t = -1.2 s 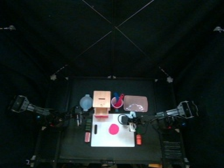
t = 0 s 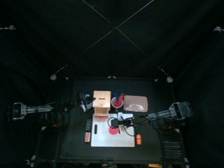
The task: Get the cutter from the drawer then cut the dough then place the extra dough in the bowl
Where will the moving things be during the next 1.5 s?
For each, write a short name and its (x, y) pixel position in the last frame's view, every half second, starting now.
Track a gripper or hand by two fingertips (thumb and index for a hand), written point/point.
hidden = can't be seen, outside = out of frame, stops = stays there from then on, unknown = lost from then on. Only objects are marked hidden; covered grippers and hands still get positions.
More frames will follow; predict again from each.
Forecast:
hand on the left: outside (70, 167)/(73, 166) (75, 166)/(81, 158) (76, 164)/(83, 157)
robot's left gripper: (93, 98)/(94, 100) (95, 86)/(96, 87) (103, 85)/(104, 87) (103, 87)/(103, 88)
robot's right gripper: (113, 127)/(112, 122) (105, 126)/(105, 126) (102, 126)/(102, 126) (101, 124)/(101, 124)

